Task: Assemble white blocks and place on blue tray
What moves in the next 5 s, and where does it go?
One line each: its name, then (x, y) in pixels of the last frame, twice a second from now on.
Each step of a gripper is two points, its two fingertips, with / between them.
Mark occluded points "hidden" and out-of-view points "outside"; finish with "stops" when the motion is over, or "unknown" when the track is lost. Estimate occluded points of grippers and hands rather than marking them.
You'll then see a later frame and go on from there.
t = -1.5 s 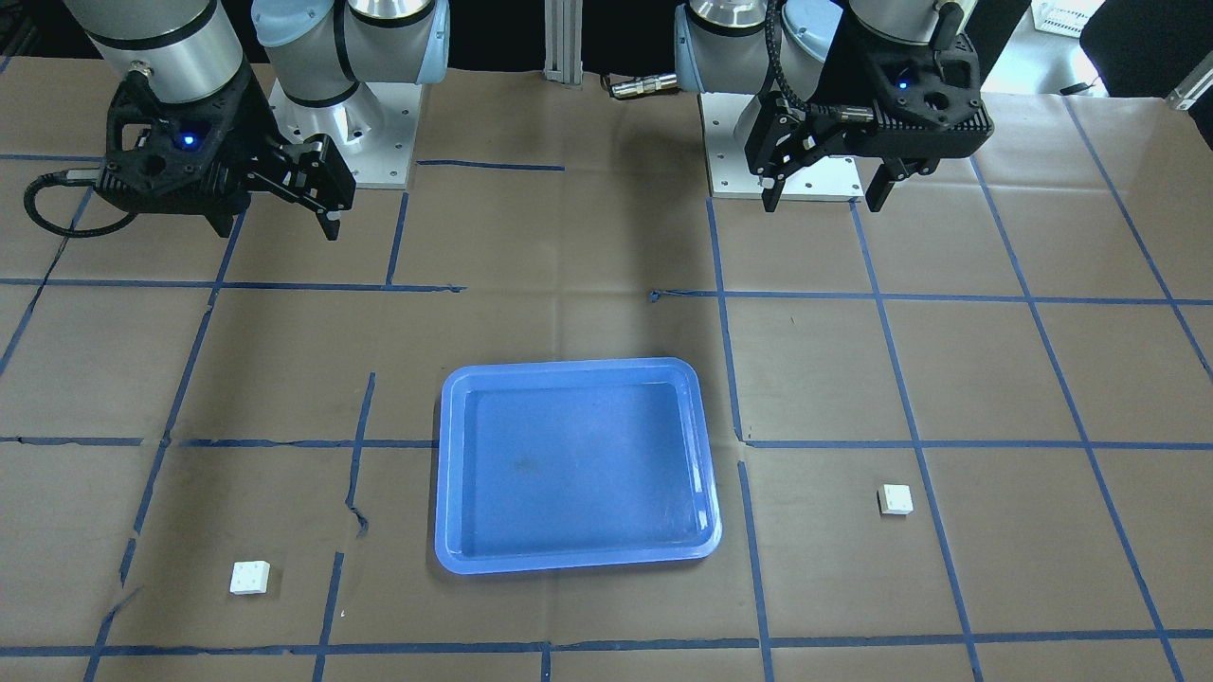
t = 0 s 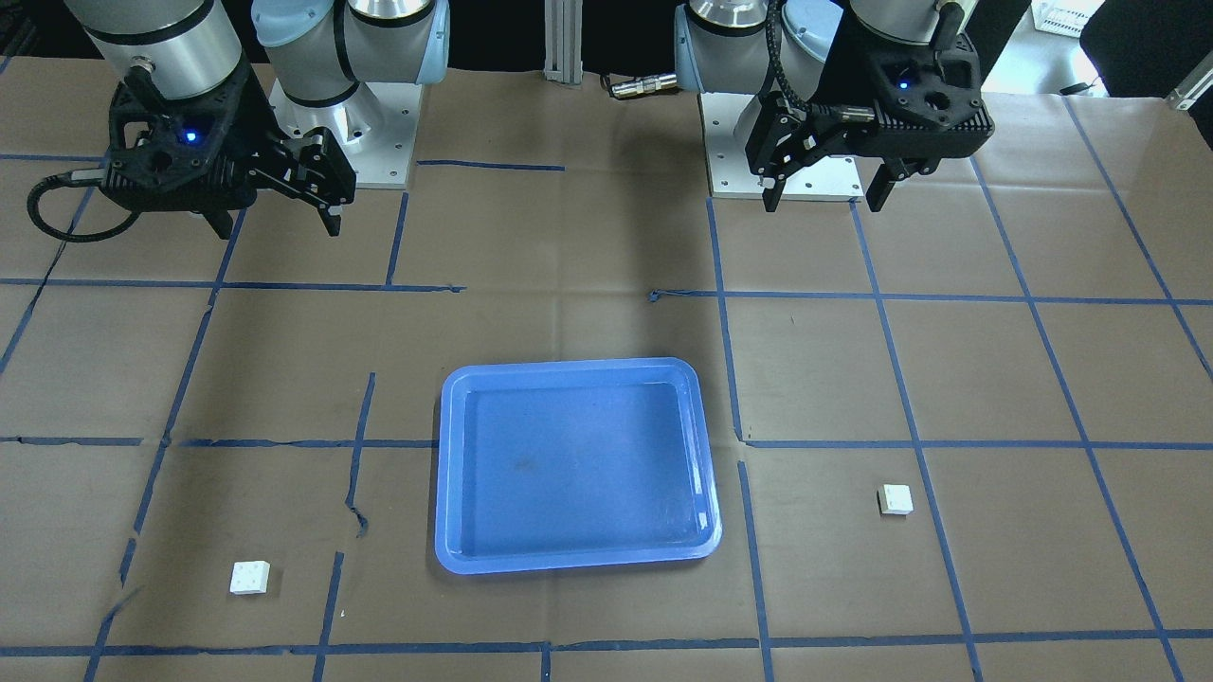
small white block: (250, 578) (250, 578) (250, 578) (250, 578) (250, 578) (250, 578) (250, 578) (250, 577) (250, 574) (238, 571) (219, 553)
small white block: (895, 498) (895, 498) (895, 498) (895, 498) (895, 498) (887, 501) (874, 506) (835, 503) (702, 474) (622, 454) (594, 445)
robot's left gripper: (866, 208)/(772, 207) (908, 253)/(820, 257) (949, 381)/(867, 379) (934, 462)/(862, 458) (926, 490)/(858, 485) (916, 499)/(857, 494) (905, 505)/(878, 501) (848, 509)/(822, 496) (693, 487)/(676, 465) (611, 461)/(603, 438) (593, 453)/(588, 429)
robot's right gripper: (333, 232)/(234, 235) (308, 239)/(209, 271) (259, 272)/(183, 337) (173, 351)/(135, 436) (148, 440)/(122, 532) (189, 497)/(166, 584) (235, 526)/(219, 607) (253, 529)/(242, 606) (254, 541)/(245, 601) (251, 560)/(246, 590) (217, 547)/(209, 579)

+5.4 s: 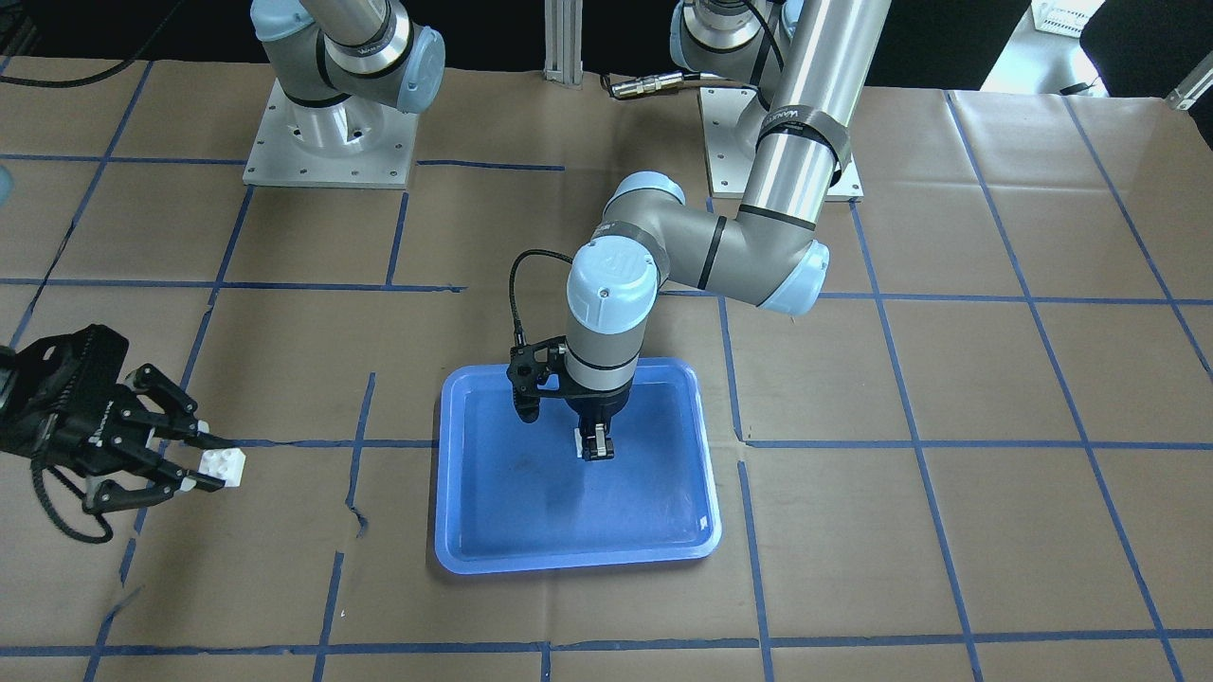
small white block: (222, 466) (272, 437) (322, 407) (387, 394) (488, 421) (536, 436) (548, 444) (559, 446) stops
robot's left gripper: (589, 453)/(585, 429) (591, 464)/(583, 410) (620, 418)/(605, 354) (713, 301)/(679, 232) (801, 253)/(728, 200) (844, 233)/(750, 218) (865, 225)/(769, 222) stops
robot's right gripper: (230, 455)/(221, 487) (290, 365)/(283, 394) (319, 363)/(313, 391) (397, 383)/(391, 411) (502, 413)/(498, 439) (551, 427)/(550, 451) (556, 434)/(555, 459) (563, 433)/(563, 457) stops

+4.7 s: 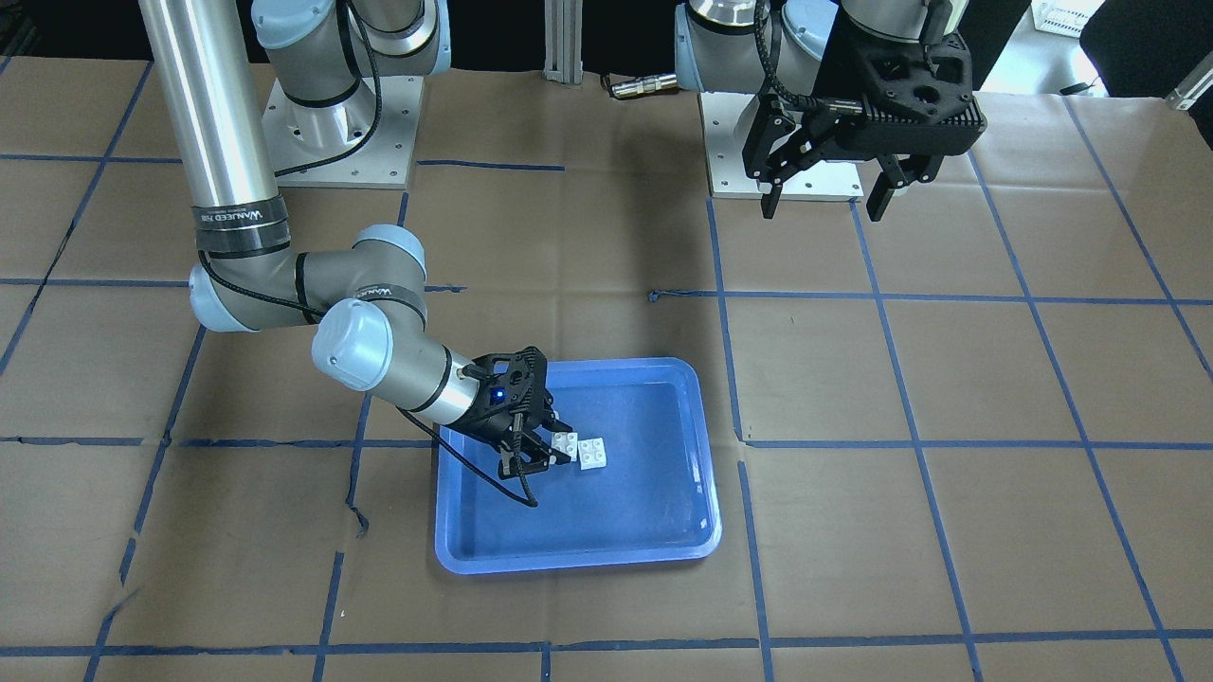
robot's right gripper: (567, 434)/(566, 458) (567, 434)/(566, 459) (571, 435)/(569, 459) (573, 438)/(572, 463) (574, 438)/(572, 463) (574, 438)/(573, 463) (574, 438)/(573, 463) (574, 439)/(573, 463) (574, 440)/(573, 465) (575, 438)/(572, 467) (571, 425)/(564, 490)

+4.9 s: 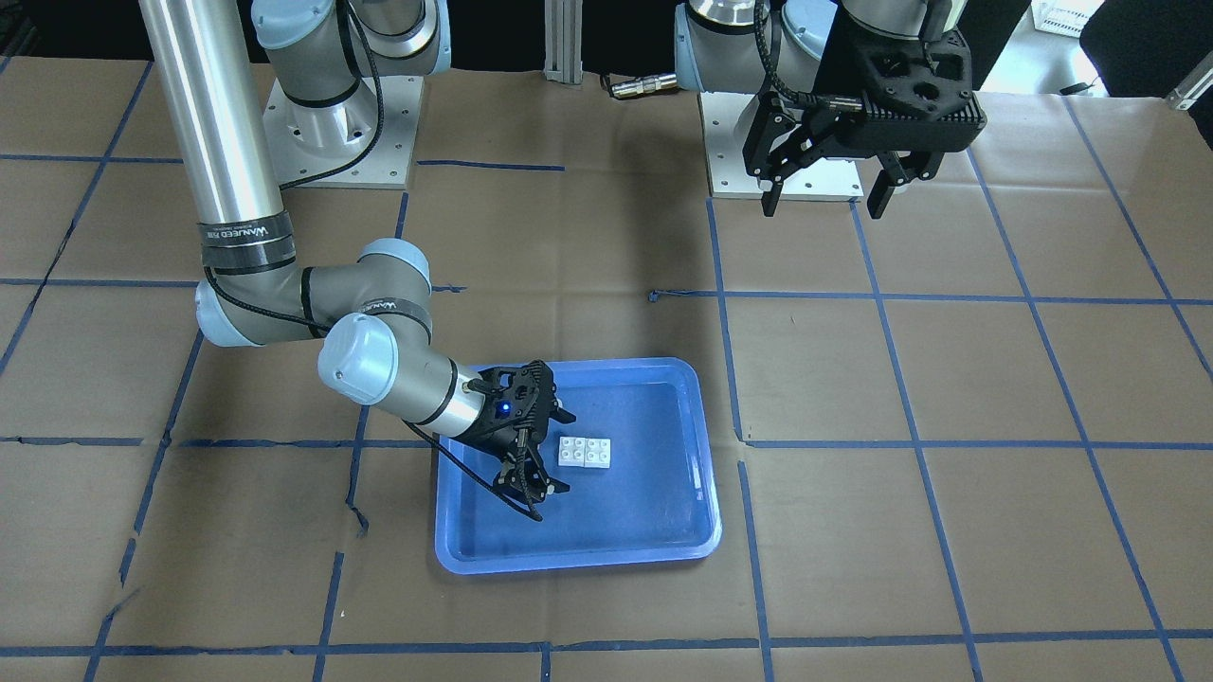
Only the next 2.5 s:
robot's right gripper: (572, 428)/(566, 483) (552, 452)/(536, 521) (477, 440)/(441, 512) (392, 388)/(331, 456) (315, 301)/(221, 334) (338, 248)/(239, 250)

